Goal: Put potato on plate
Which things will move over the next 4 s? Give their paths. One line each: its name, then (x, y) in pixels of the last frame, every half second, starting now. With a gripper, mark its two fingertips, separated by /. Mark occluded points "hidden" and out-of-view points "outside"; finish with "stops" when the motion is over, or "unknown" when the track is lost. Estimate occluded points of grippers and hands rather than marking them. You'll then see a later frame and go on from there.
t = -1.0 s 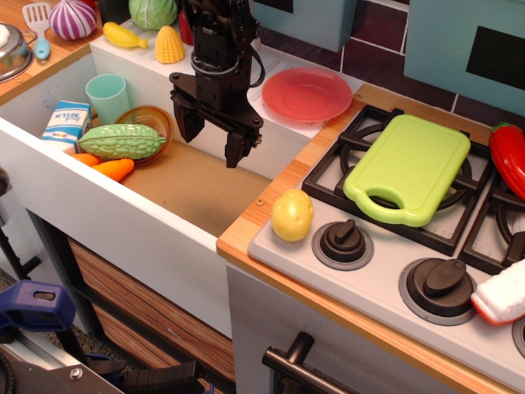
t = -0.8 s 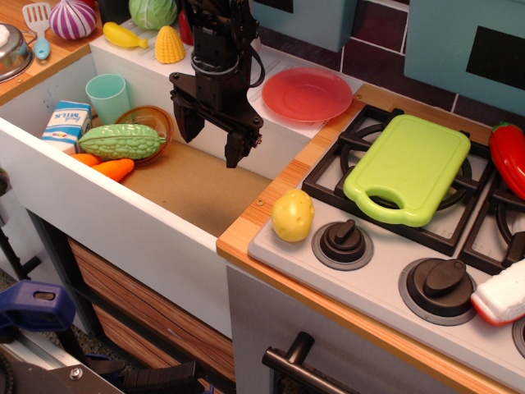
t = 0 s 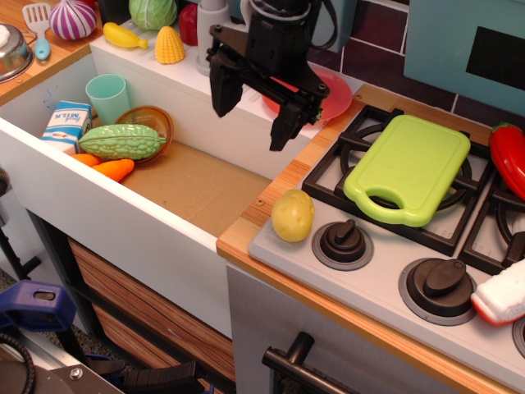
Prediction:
yellow potato: (292, 215) (292, 215) (292, 215) (292, 215) (292, 215) (275, 204) (256, 162) (262, 104) (276, 89)
black gripper: (221, 116)/(275, 150) (242, 151)/(305, 185) (265, 178)/(329, 208) (259, 189)/(320, 215) (263, 204)/(323, 228) (246, 214)/(300, 234) (233, 167)/(275, 186) (246, 106)/(278, 127) (255, 86)/(290, 113)

